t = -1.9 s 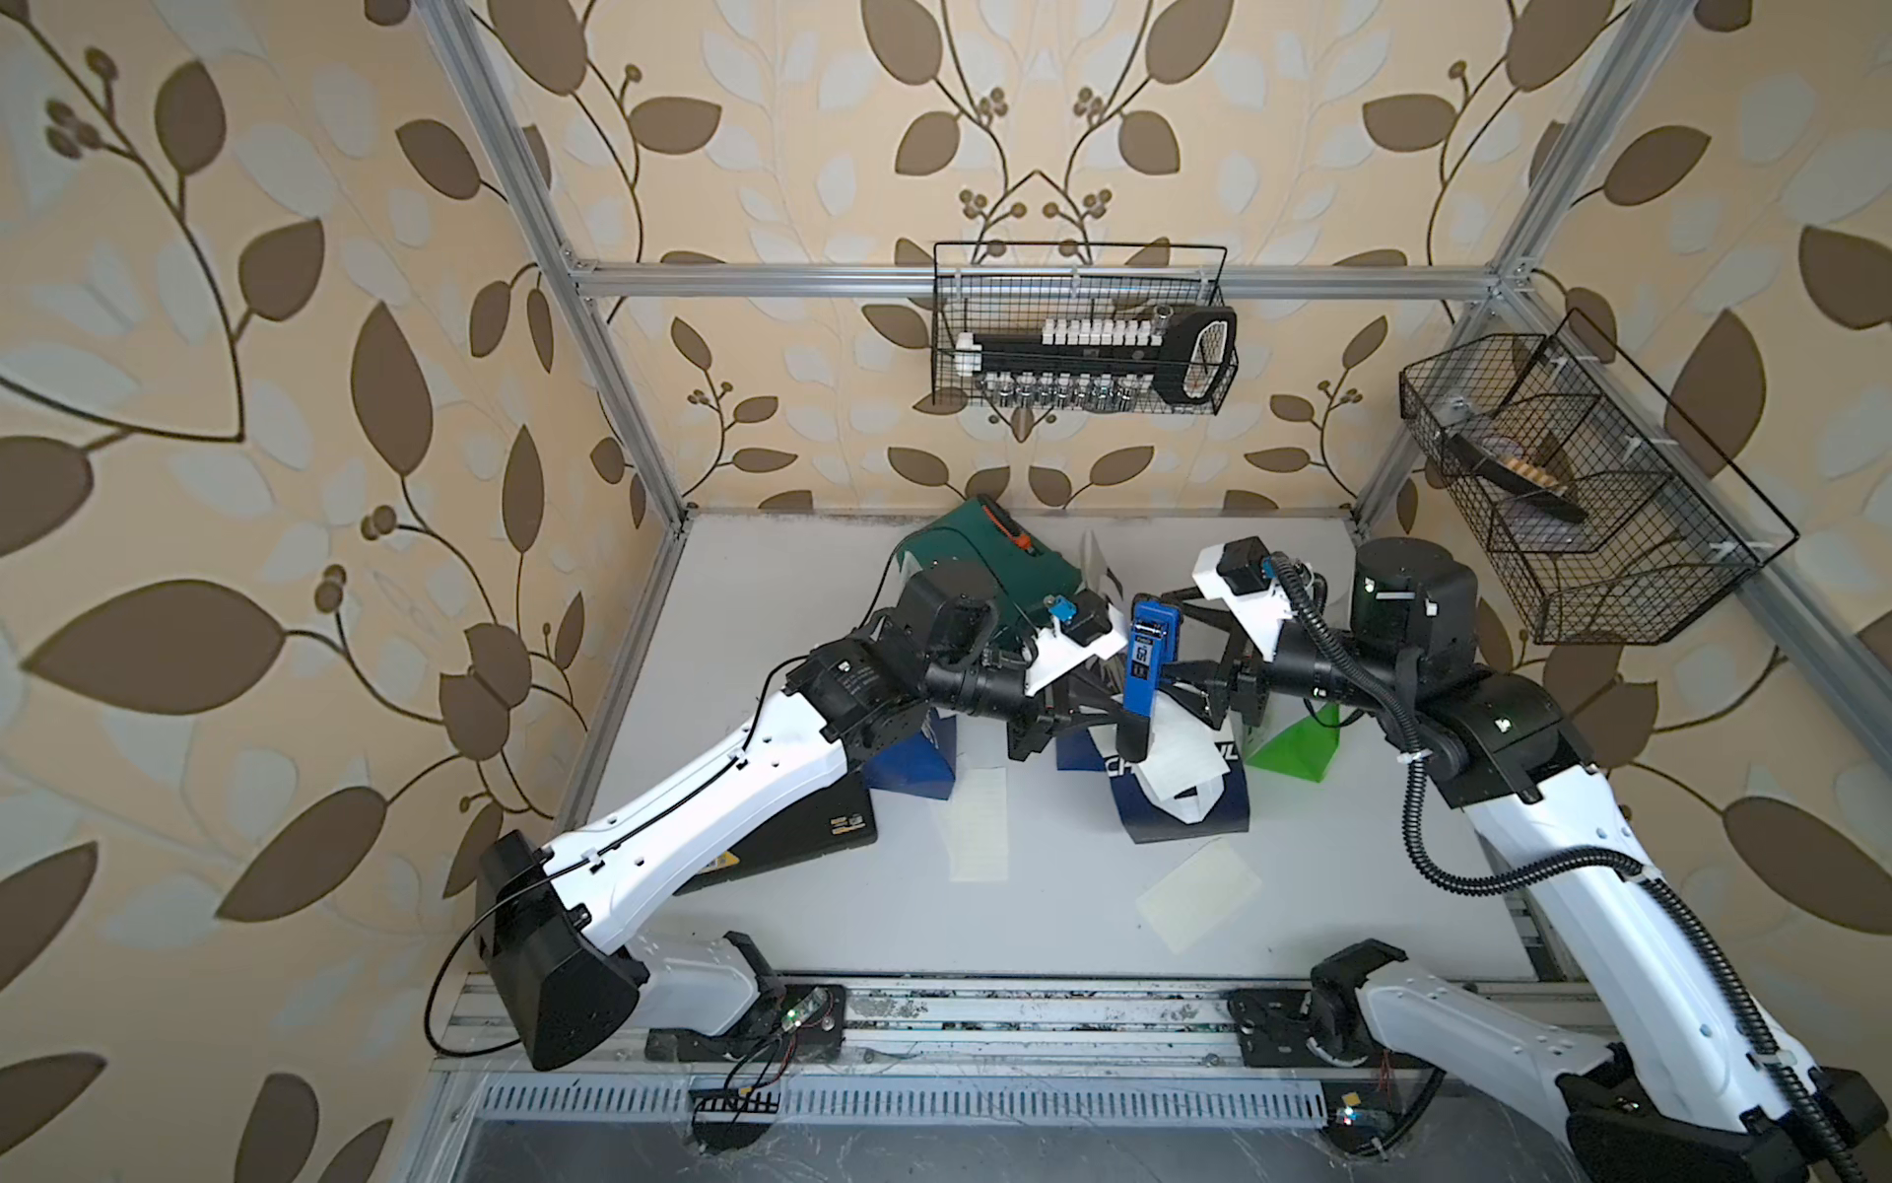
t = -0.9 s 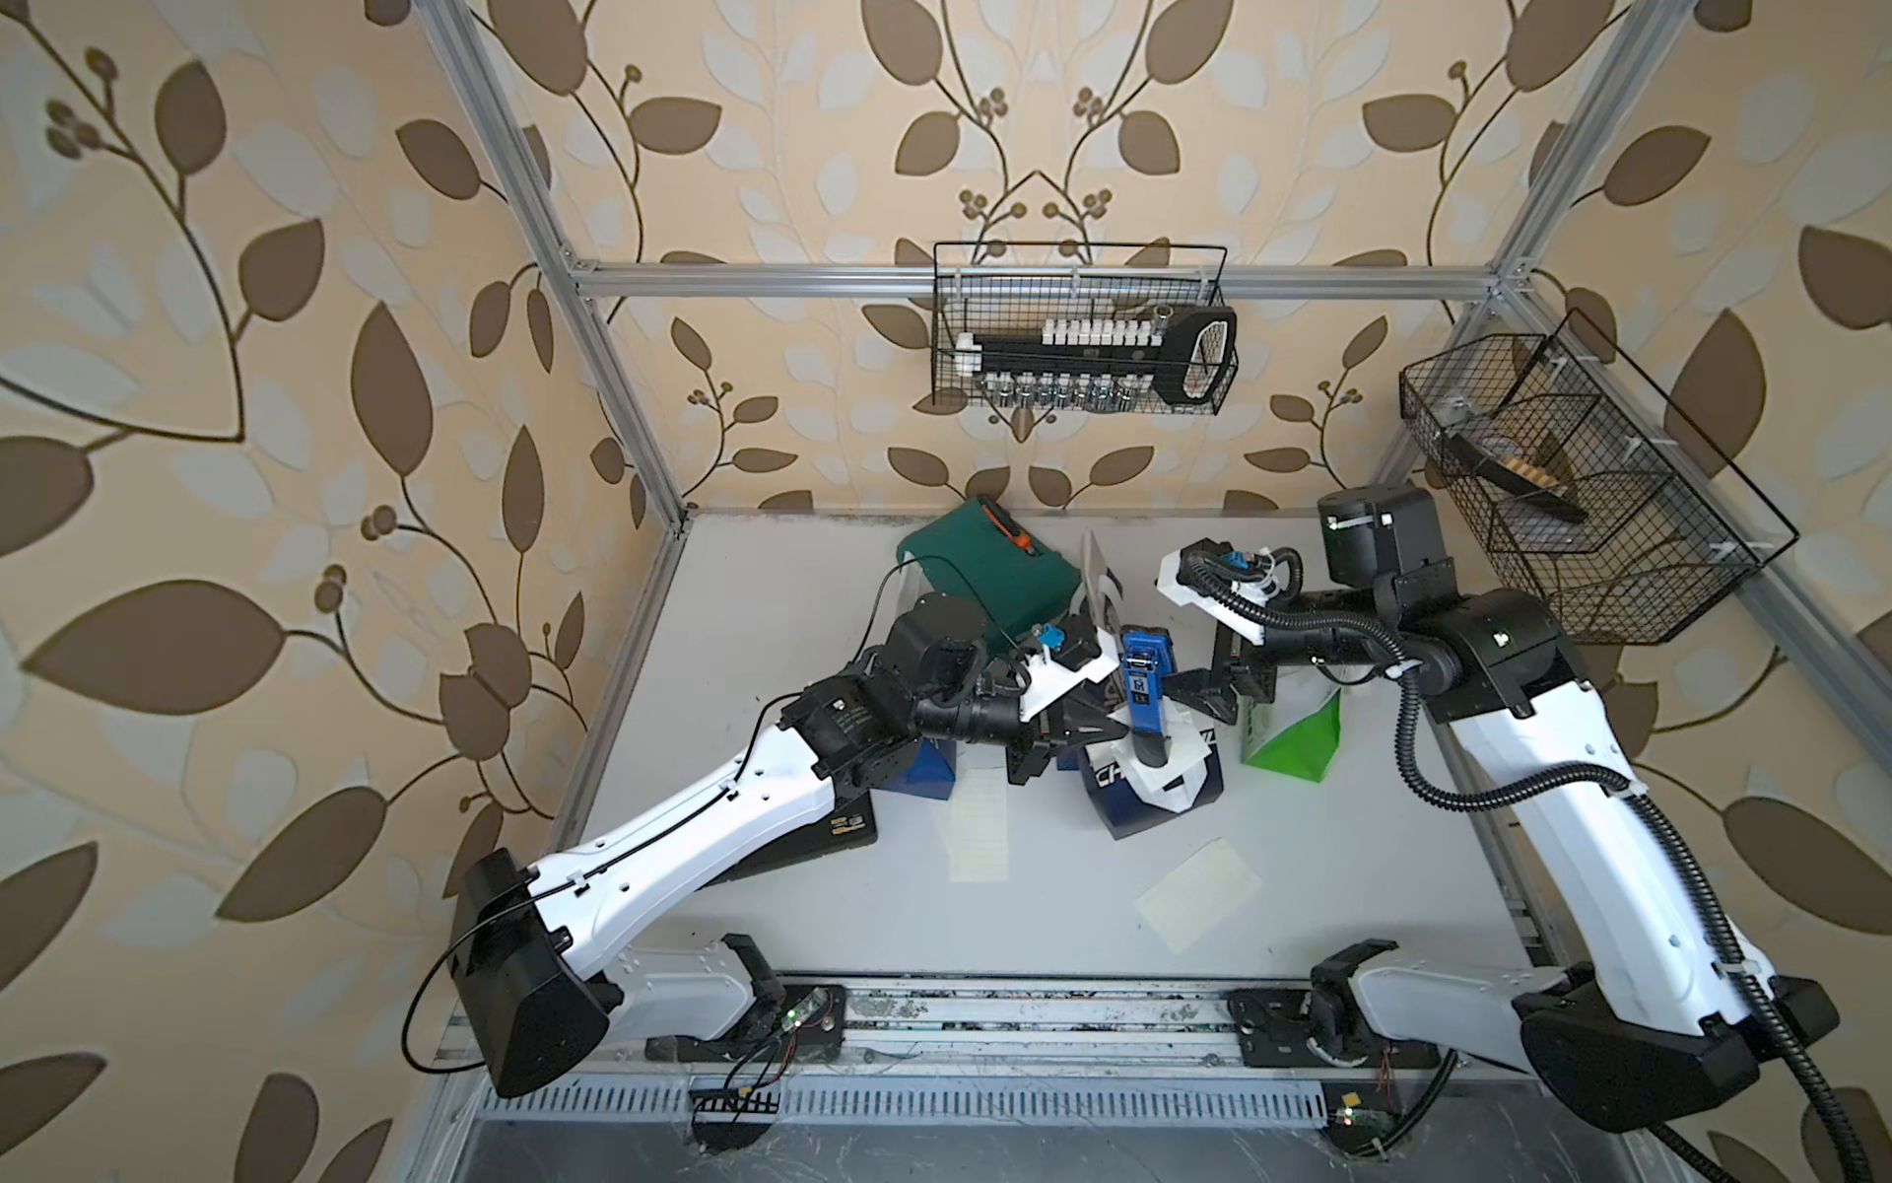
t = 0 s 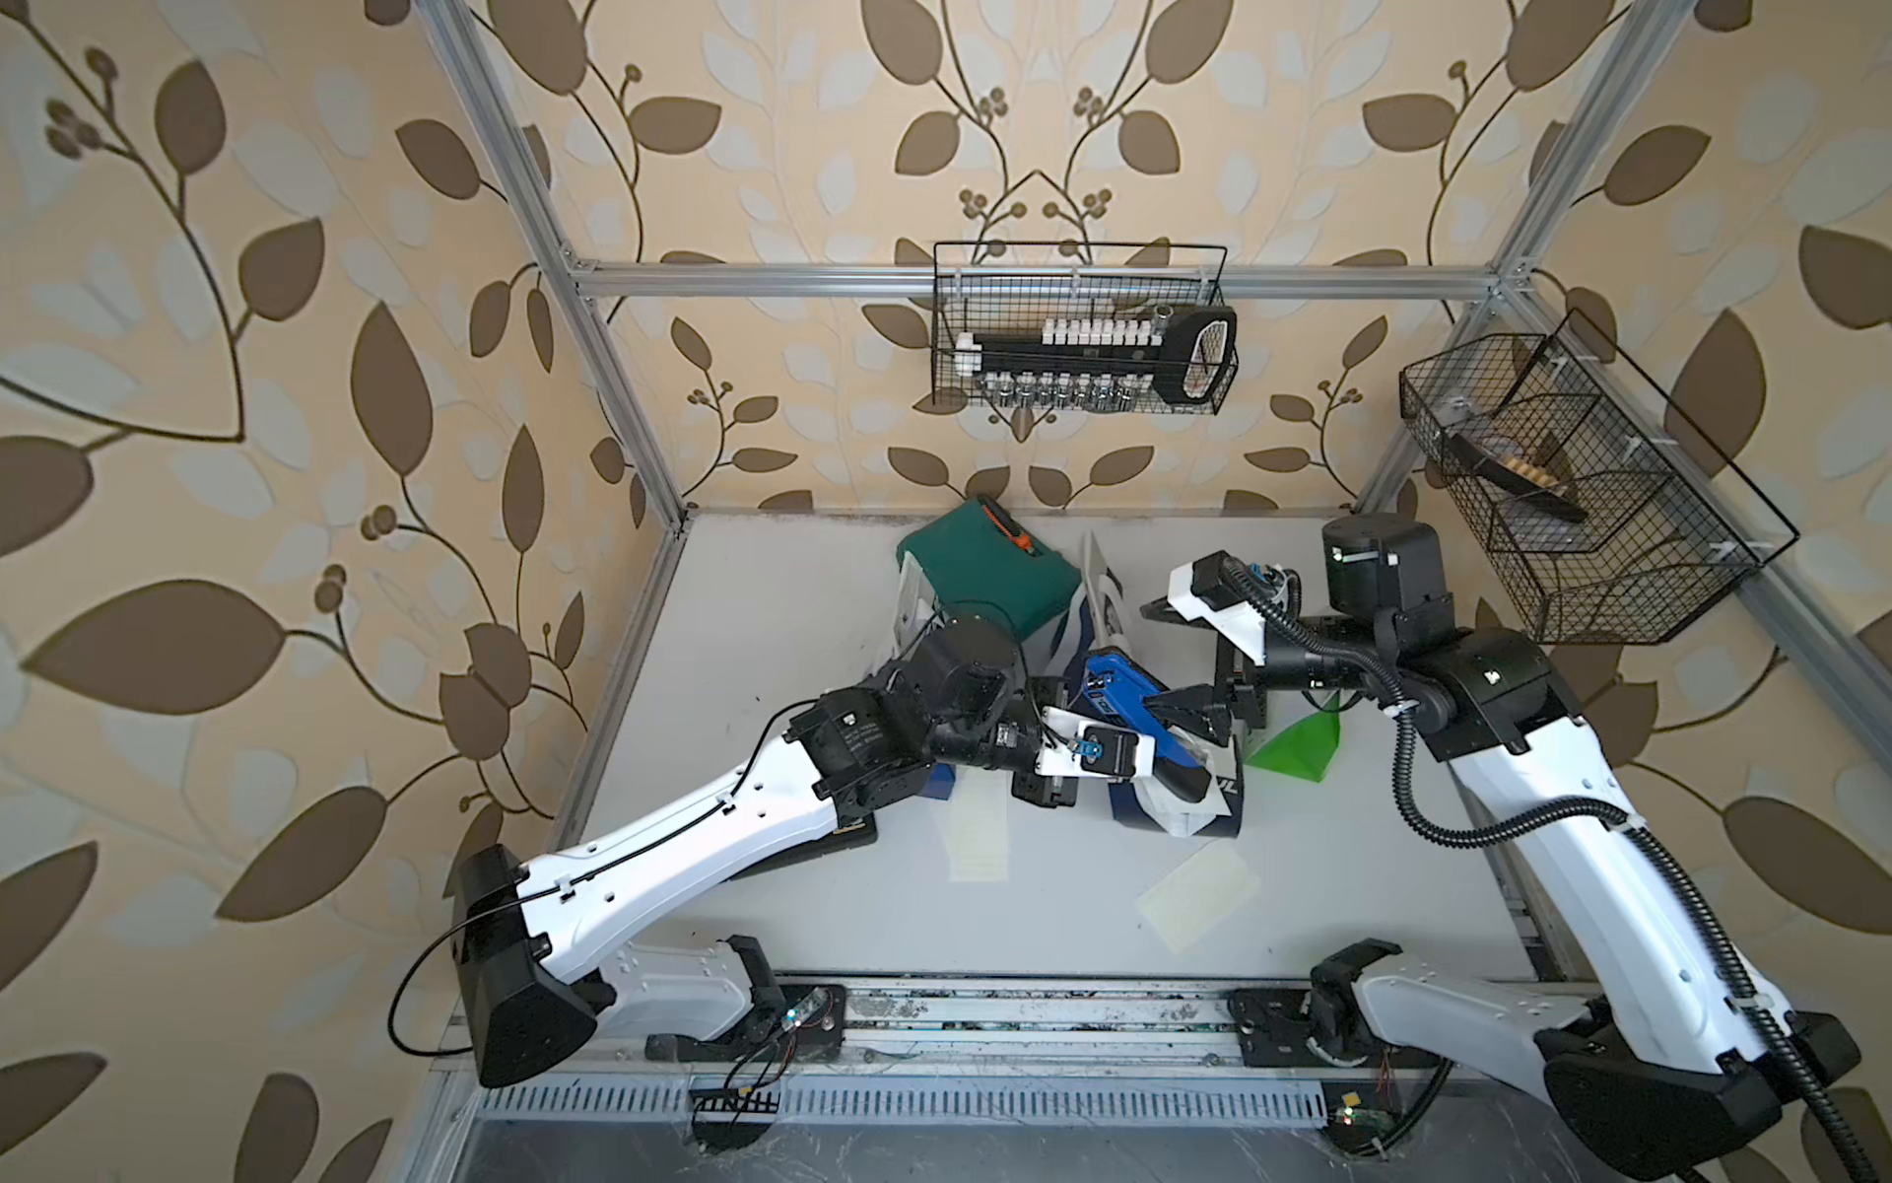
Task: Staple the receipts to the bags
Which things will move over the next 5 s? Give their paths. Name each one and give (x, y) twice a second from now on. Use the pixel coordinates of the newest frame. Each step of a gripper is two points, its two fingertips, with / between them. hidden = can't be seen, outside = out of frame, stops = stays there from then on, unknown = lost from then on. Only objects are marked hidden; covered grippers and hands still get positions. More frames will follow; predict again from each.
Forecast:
blue stapler: (1141, 725) (1145, 741) (1145, 739) (1146, 721) (1146, 687) (1144, 645) (1127, 651) (1100, 660) (1091, 684) (1098, 696) (1107, 689)
navy and white bag: (1177, 778) (1164, 793) (1120, 793) (1076, 784) (1073, 783) (1088, 787) (1088, 770) (1077, 761) (1054, 765) (1028, 759) (1009, 736)
paper receipt: (1171, 790) (1154, 802) (1131, 802) (1115, 790) (1118, 773) (1129, 754) (1117, 739) (1092, 738) (1068, 744) (1048, 743) (1029, 712)
robot's left gripper: (1140, 754)/(1140, 756) (1145, 748)/(1144, 751) (1134, 748)/(1134, 751) (1135, 726)/(1135, 729) (1124, 703)/(1124, 706) (1112, 688)/(1113, 691) (1114, 674)/(1114, 677) (1092, 669)/(1092, 671) (1083, 672)/(1083, 674) (1080, 669)/(1080, 670) (1078, 643)/(1078, 645)
robot's right gripper: (1131, 701)/(1142, 618) (1134, 718)/(1147, 635) (1130, 713)/(1151, 627) (1147, 711)/(1166, 626) (1140, 677)/(1140, 672) (1128, 629)/(1127, 625) (1121, 641)/(1120, 637) (1088, 649)/(1097, 626) (1091, 673)/(1116, 624) (1097, 687)/(1116, 625) (1106, 752)/(1118, 689)

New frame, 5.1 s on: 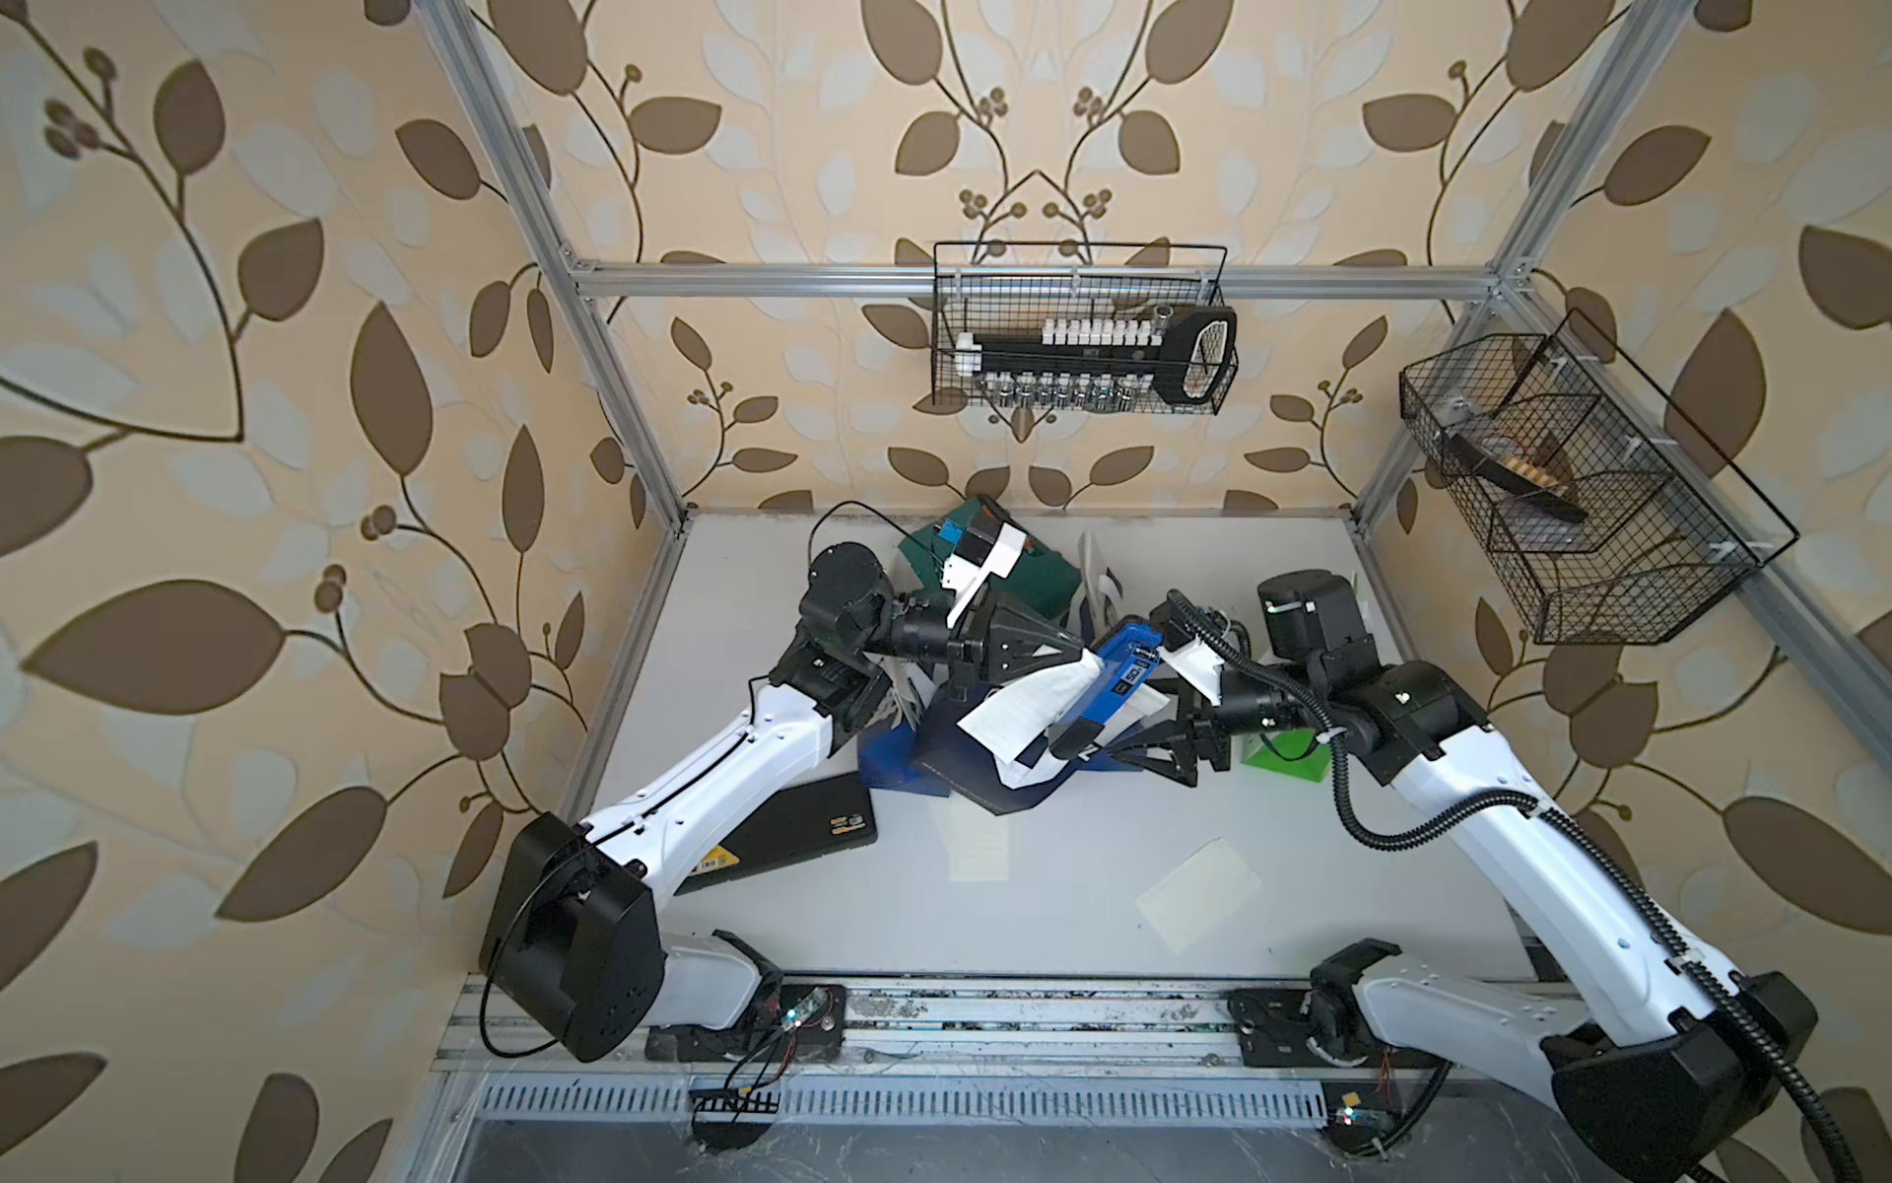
blue stapler: (1109, 686) (1115, 686) (1122, 684) (1130, 674) (1139, 658) (1146, 652) (1152, 639) (1158, 627) (1154, 603) (1155, 590) (1166, 591)
navy and white bag: (1005, 731) (1008, 733) (1004, 732) (1010, 722) (1024, 713) (1034, 723) (1056, 733) (1078, 743) (1094, 733) (1109, 726) (1137, 735)
paper receipt: (1026, 704) (1032, 704) (1035, 696) (1046, 686) (1060, 680) (1063, 681) (1069, 675) (1075, 670) (1086, 661) (1097, 657) (1116, 664)
robot's left gripper: (1078, 644)/(1078, 645) (1078, 644)/(1078, 645) (1078, 643)/(1078, 644) (1081, 613)/(1081, 614) (1096, 616)/(1096, 618) (1097, 613)/(1097, 614) (1096, 607)/(1096, 609) (1099, 597)/(1099, 599) (1098, 582)/(1098, 583) (1111, 578)/(1112, 579) (1133, 584)/(1133, 585)
robot's right gripper: (1107, 751)/(1118, 687) (1132, 757)/(1131, 675) (1114, 731)/(1107, 656) (1100, 709)/(1099, 644) (1096, 662)/(1102, 620) (1104, 628)/(1112, 606) (1118, 610)/(1121, 594) (1128, 583)/(1127, 570) (1123, 537)/(1124, 531) (1127, 511)/(1131, 515) (1128, 511)/(1132, 515)

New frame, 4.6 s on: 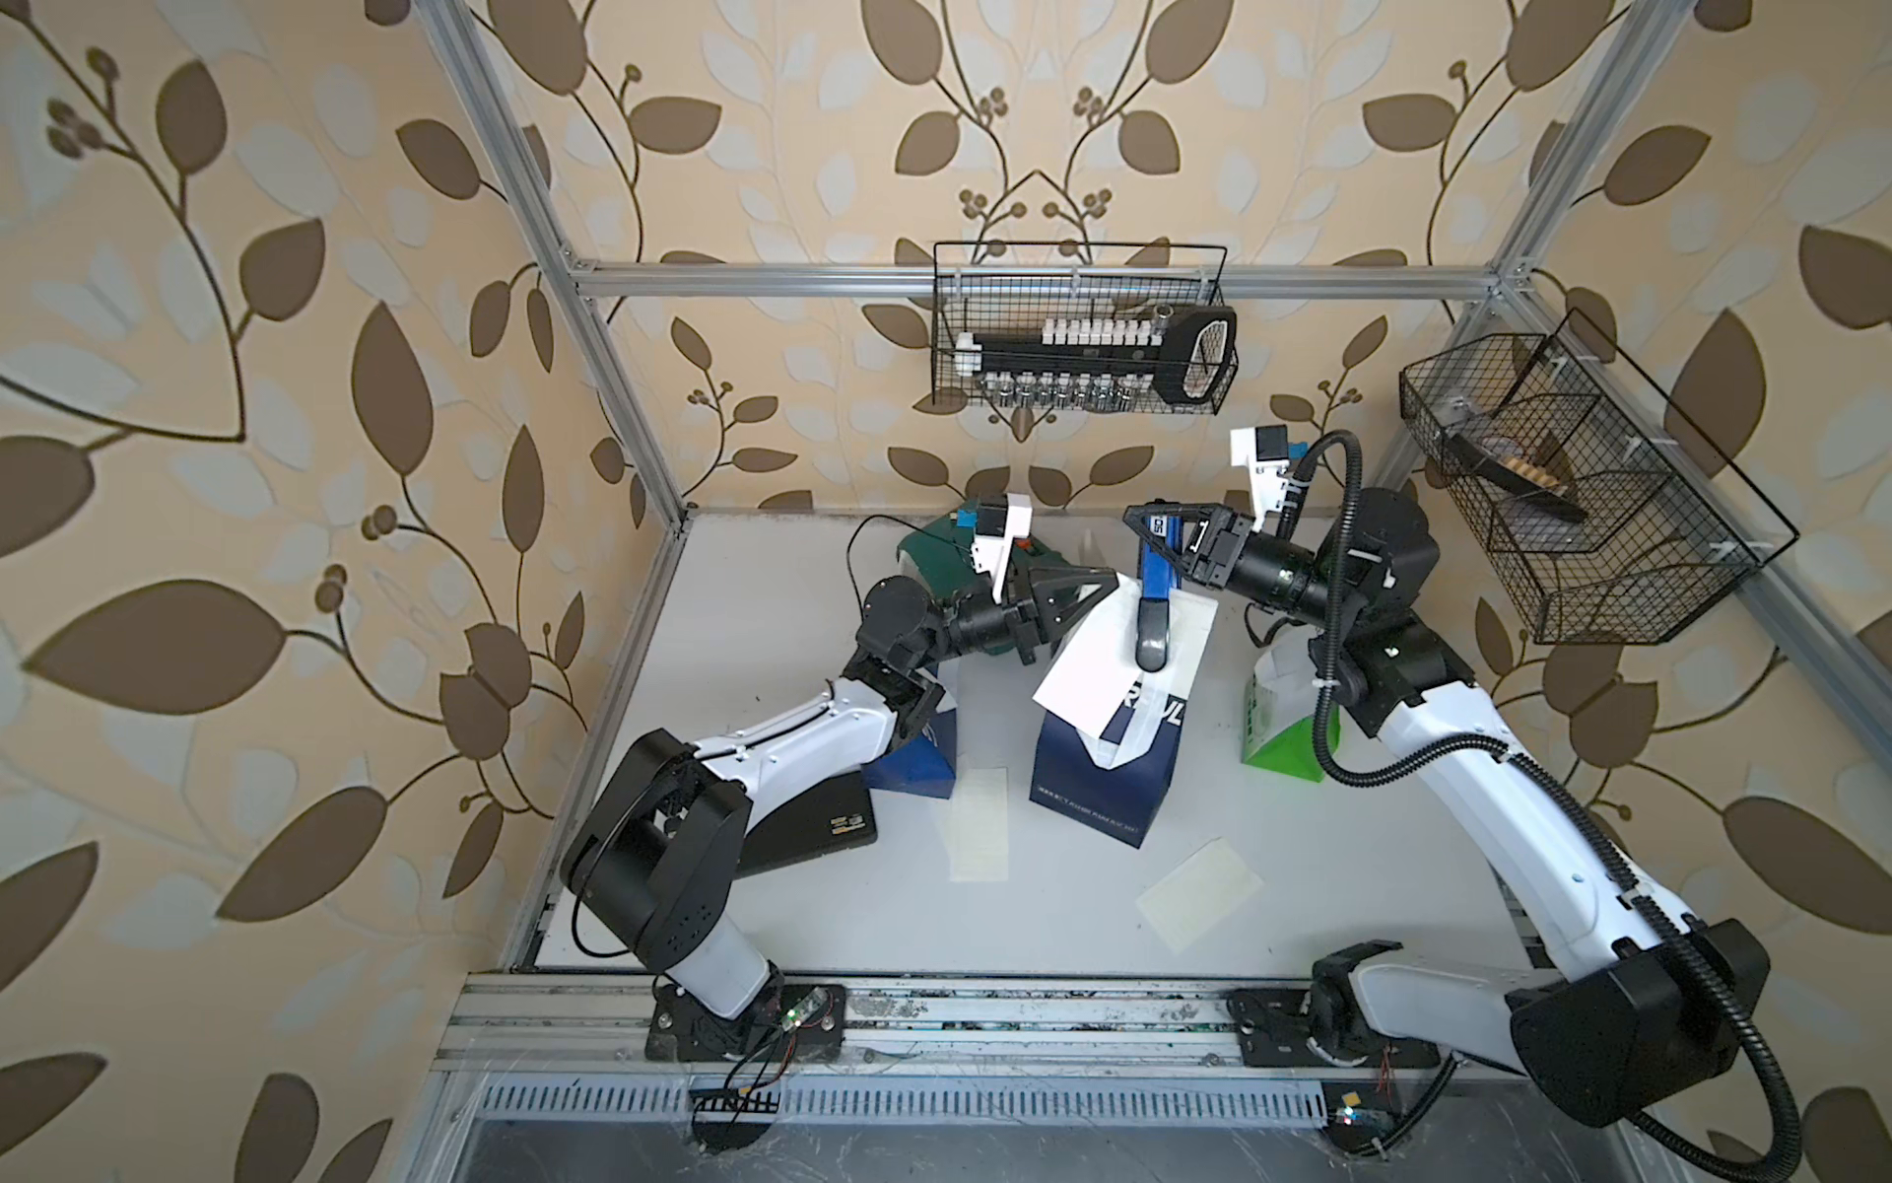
blue stapler: (1156, 589) (1169, 592) (1177, 594) (1179, 600) (1188, 586) (1197, 605) (1203, 620) (1194, 657) (1204, 684) (1196, 697) (1194, 681)
navy and white bag: (1112, 725) (1143, 738) (1168, 754) (1171, 769) (1174, 790) (1174, 804) (1173, 807) (1149, 812) (1119, 794) (1109, 795) (1096, 778)
paper receipt: (1100, 657) (1120, 666) (1138, 677) (1138, 689) (1150, 713) (1154, 732) (1158, 740) (1157, 752) (1161, 744) (1157, 746) (1146, 734)
robot's left gripper: (1118, 580)/(1118, 581) (1133, 586)/(1134, 587) (1138, 607)/(1138, 609) (1141, 621)/(1141, 623) (1156, 641)/(1157, 642) (1171, 651)/(1171, 652) (1176, 659)/(1176, 660) (1174, 670)/(1175, 672) (1175, 673)/(1175, 674) (1168, 671)/(1169, 672) (1153, 652)/(1154, 653)
robot's right gripper: (1128, 511)/(1132, 516) (1130, 511)/(1134, 514) (1148, 512)/(1152, 518) (1156, 526)/(1167, 537) (1173, 509)/(1184, 522) (1176, 524)/(1187, 535) (1190, 539)/(1201, 552) (1169, 568)/(1181, 588) (1160, 584)/(1177, 601) (1146, 623)/(1171, 633) (1189, 606)/(1210, 611)

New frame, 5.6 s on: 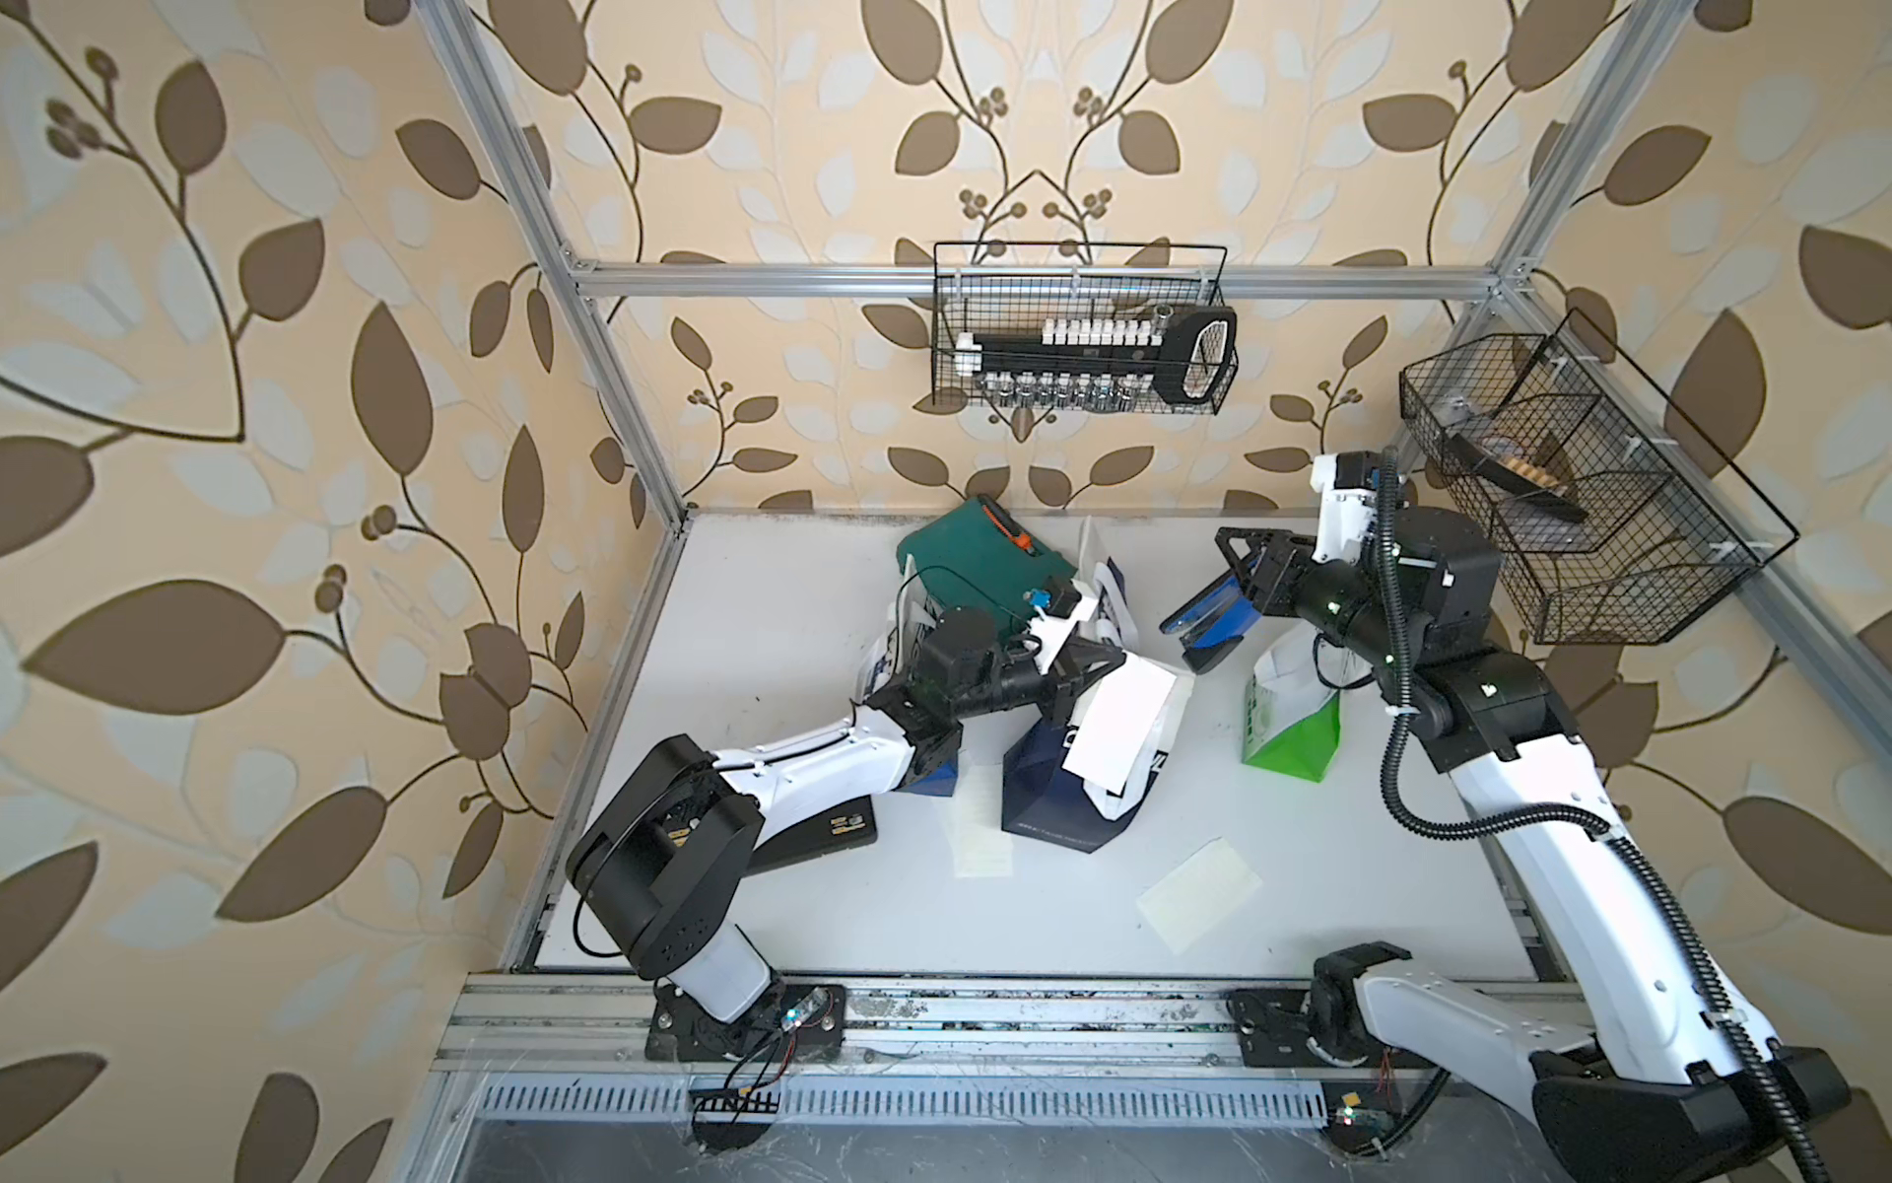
blue stapler: (1212, 615) (1186, 630) (1182, 639) (1174, 660) (1176, 661) (1179, 660) (1178, 671) (1170, 677) (1156, 691) (1134, 695) (1127, 695)
paper receipt: (1120, 722) (1117, 722) (1115, 725) (1098, 739) (1100, 752) (1106, 761) (1100, 756) (1088, 742) (1090, 739) (1091, 725) (1089, 724)
robot's left gripper: (1120, 653)/(1121, 655) (1124, 655)/(1125, 657) (1126, 657)/(1127, 659) (1129, 684)/(1130, 686) (1135, 686)/(1136, 688) (1128, 693)/(1129, 695) (1128, 684)/(1129, 686) (1129, 681)/(1129, 683) (1135, 676)/(1135, 678) (1114, 654)/(1115, 655) (1103, 661)/(1104, 663)
robot's right gripper: (1221, 534)/(1244, 537) (1204, 545)/(1223, 557) (1201, 562)/(1219, 576) (1172, 584)/(1190, 597) (1182, 577)/(1200, 590) (1173, 584)/(1191, 596) (1186, 594)/(1205, 607) (1170, 604)/(1186, 619) (1147, 620)/(1163, 633) (1110, 616)/(1133, 619) (1090, 628)/(1116, 626)

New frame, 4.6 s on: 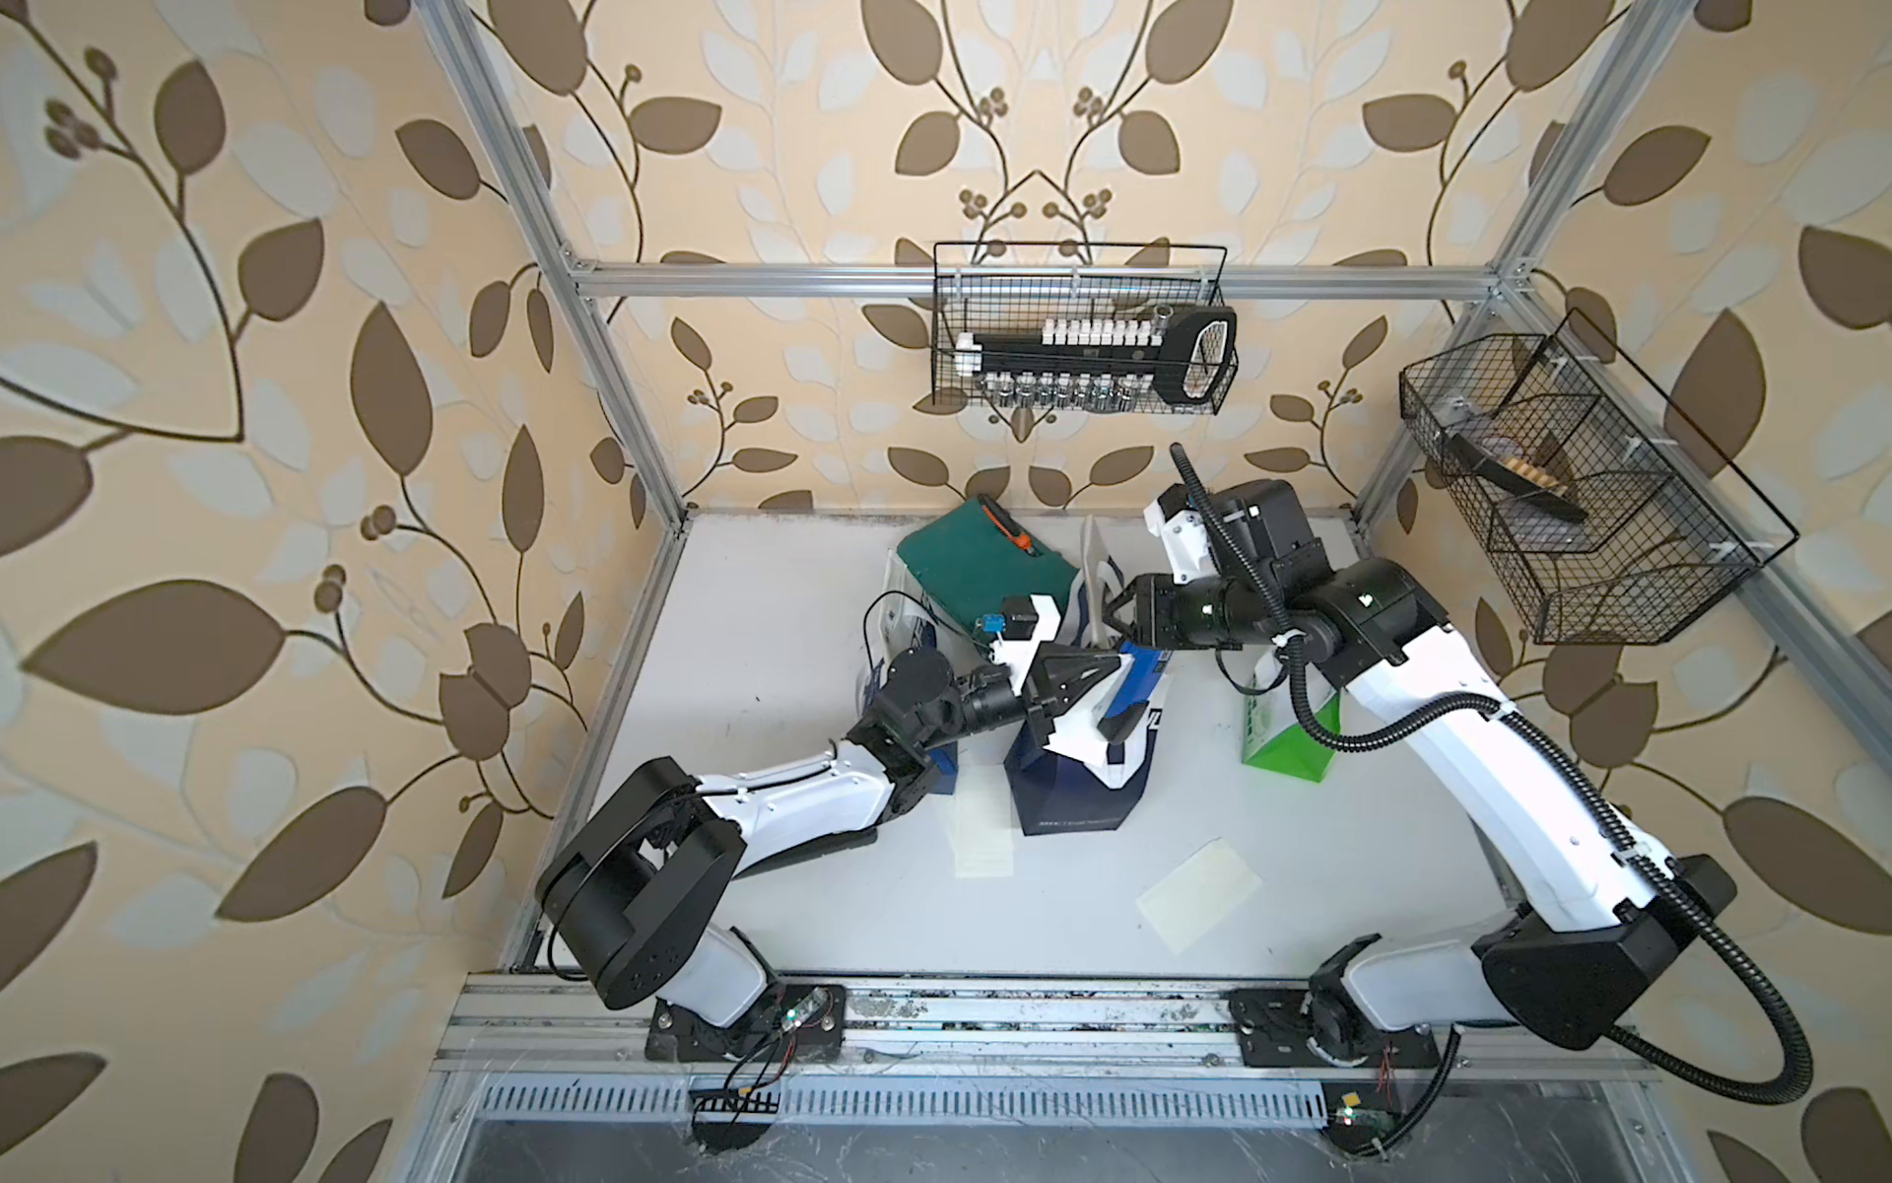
blue stapler: (1129, 695) (1126, 695) (1112, 671) (1100, 651) (1100, 647) (1100, 654) (1094, 647) (1126, 660) (1149, 673) (1158, 667) (1169, 662)
navy and white bag: (1082, 757) (1070, 760) (1073, 733) (1083, 716) (1075, 721) (1066, 735) (1039, 748) (1048, 727) stops
paper receipt: (1091, 722) (1088, 725) (1070, 704) (1063, 685) (1058, 686) (1051, 693) (1040, 687) (1065, 693) (1083, 705) (1086, 696) (1084, 686)
robot's left gripper: (1113, 653)/(1114, 655) (1104, 663)/(1105, 664) (1088, 641)/(1088, 642) (1081, 611)/(1081, 612) (1076, 610)/(1076, 612) (1078, 623)/(1078, 625) (1073, 614)/(1072, 616) (1118, 643)/(1118, 645) (1121, 643)/(1121, 645) (1115, 637)/(1116, 639) (1083, 630)/(1084, 631)
robot's right gripper: (1105, 616)/(1130, 617) (1087, 628)/(1113, 626) (1074, 617)/(1104, 606) (1092, 615)/(1127, 572) (1117, 657)/(1148, 594) (1093, 708)/(1101, 642) (1080, 681)/(1081, 667) (1094, 654)/(1126, 599) (1116, 631)/(1151, 601) (1120, 612)/(1139, 601) (1183, 602)/(1209, 600)

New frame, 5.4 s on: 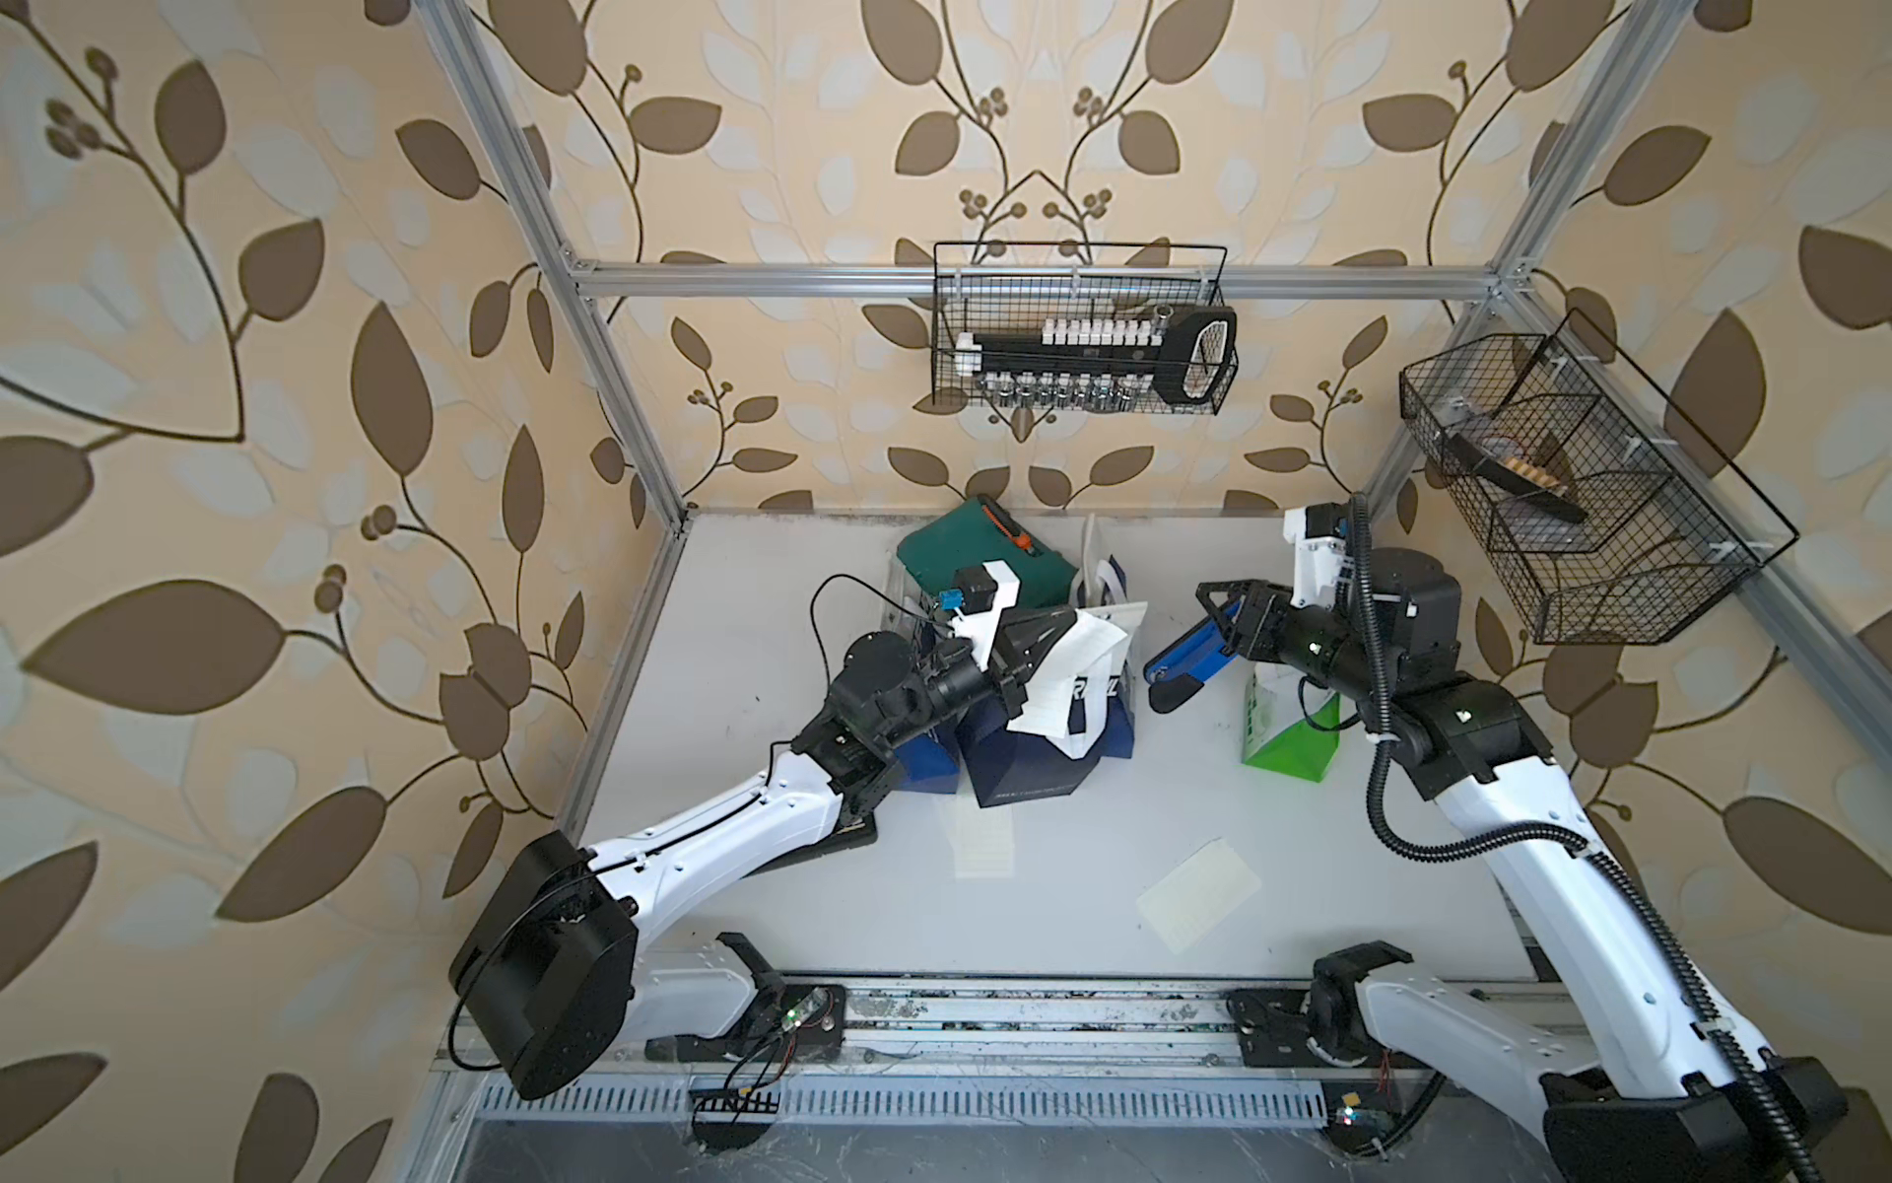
blue stapler: (1188, 660) (1188, 662) (1159, 677) (1147, 685) (1145, 684) (1146, 679) (1164, 680) (1175, 739) (1169, 777) stops
navy and white bag: (1046, 710) (1017, 583) (818, 566) (775, 635) (781, 691) stops
paper receipt: (1067, 674) (987, 532) (795, 518) (768, 595) (781, 669) hidden hidden hidden hidden hidden hidden
blue and white bag: (911, 695) (911, 695) (911, 695) (911, 695) (911, 695) (911, 695) (913, 697) (923, 691) (951, 702) (957, 706) (970, 710)
robot's left gripper: (1071, 612)/(1072, 613) (946, 468)/(949, 469) (660, 389)/(662, 389) (742, 560)/(759, 555) (717, 565)/(798, 564) (864, 592)/(940, 606) (884, 621)/(925, 621) (955, 613)/(957, 615) (982, 630)/(983, 631) stops
robot's right gripper: (1201, 589)/(1226, 594) (1192, 592)/(1216, 596) (1143, 609)/(1164, 607) (1135, 622)/(1156, 620) (1133, 623)/(1155, 621) (1137, 614)/(1160, 612) (1147, 615)/(1172, 614) (1173, 678)/(1198, 686) (1152, 720)/(1175, 731) (1148, 688)/(1195, 704) (1224, 803)/(1284, 828)

